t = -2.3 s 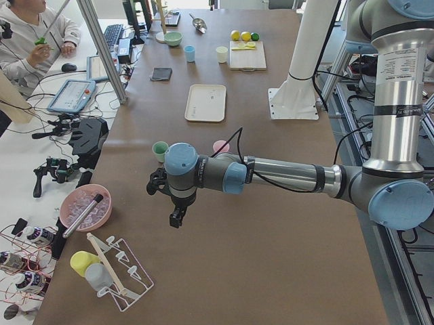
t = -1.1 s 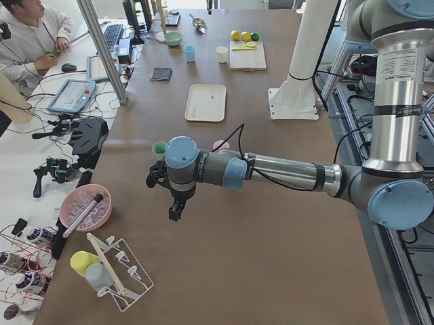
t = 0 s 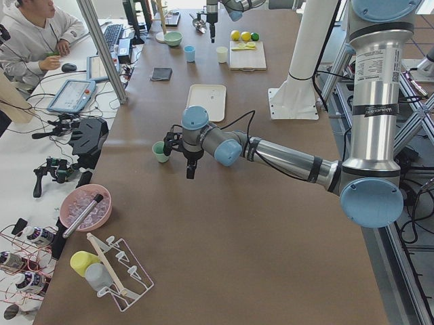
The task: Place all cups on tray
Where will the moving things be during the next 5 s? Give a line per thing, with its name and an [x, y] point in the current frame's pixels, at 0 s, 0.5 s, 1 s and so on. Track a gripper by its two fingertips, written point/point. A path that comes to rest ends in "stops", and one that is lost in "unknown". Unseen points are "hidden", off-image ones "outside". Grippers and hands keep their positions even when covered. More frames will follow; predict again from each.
pink cup: hidden hidden [221, 150] [221, 150] [221, 150] [219, 141] [216, 128] [214, 121] [212, 114] [210, 107] [210, 106]
cream cup: [222, 54] [222, 54] [222, 54] [218, 63] [214, 72] [215, 79] [218, 86] hidden hidden hidden hidden
left gripper: [190, 179]/[192, 175] [193, 175]/[195, 172] [197, 172]/[198, 169] [207, 167]/[207, 163] [217, 162]/[217, 158] [217, 149]/[218, 146] [214, 134]/[215, 131] [210, 128]/[211, 124] [206, 121]/[206, 118] [202, 114]/[202, 111] [185, 125]/[184, 122]
right gripper: [212, 43]/[214, 41] [217, 47]/[217, 45] [221, 51]/[220, 49] [217, 59]/[217, 57] [213, 67]/[213, 64] [214, 74]/[214, 72] [215, 79]/[215, 77] [208, 68]/[208, 66] [200, 57]/[200, 55] [193, 47]/[192, 45] [193, 48]/[192, 46]

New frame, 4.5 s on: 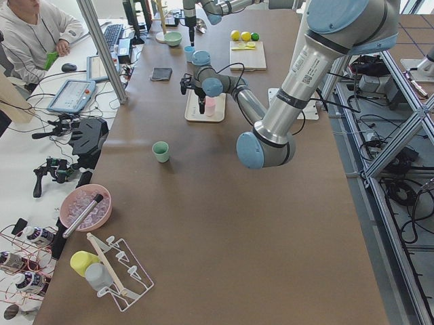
green cup: [161, 152] [161, 152] [161, 152] [161, 152] [161, 152] [161, 152] [162, 151] [164, 147] [173, 135] [182, 122] [191, 109]
blue cup: [190, 53] [190, 53] [190, 54] [189, 57] [189, 66] [192, 76] [198, 83] [201, 85] hidden hidden hidden
left gripper: [202, 114]/[202, 111] [184, 125]/[183, 122] [170, 138]/[168, 134] [165, 151]/[162, 147] [161, 159]/[158, 155] [157, 163]/[153, 159] [156, 160]/[152, 157] [162, 152]/[156, 150] [172, 139]/[167, 137] [182, 125]/[179, 123] [193, 112]/[190, 109]
right gripper: [193, 46]/[192, 44] [193, 48]/[192, 46] [192, 49]/[190, 47] [189, 51]/[188, 49] [190, 59]/[188, 57] [194, 69]/[192, 67] [199, 75]/[198, 73] [201, 73]/[201, 70] [200, 64]/[201, 61] [199, 54]/[200, 52] [198, 45]/[199, 43]

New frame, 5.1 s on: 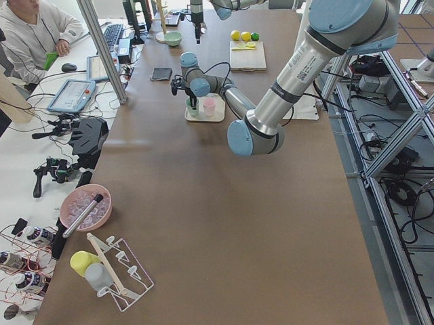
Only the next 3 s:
left gripper: [195, 109]/[192, 107] [186, 136]/[183, 134] [178, 163]/[174, 160] [171, 189]/[167, 186] [173, 212]/[175, 209] [174, 223]/[179, 221] [174, 223]/[179, 221]
right gripper: [198, 43]/[199, 41] [201, 38]/[202, 36] [205, 33]/[205, 31] [208, 28]/[209, 26] [211, 24]/[211, 22] stops

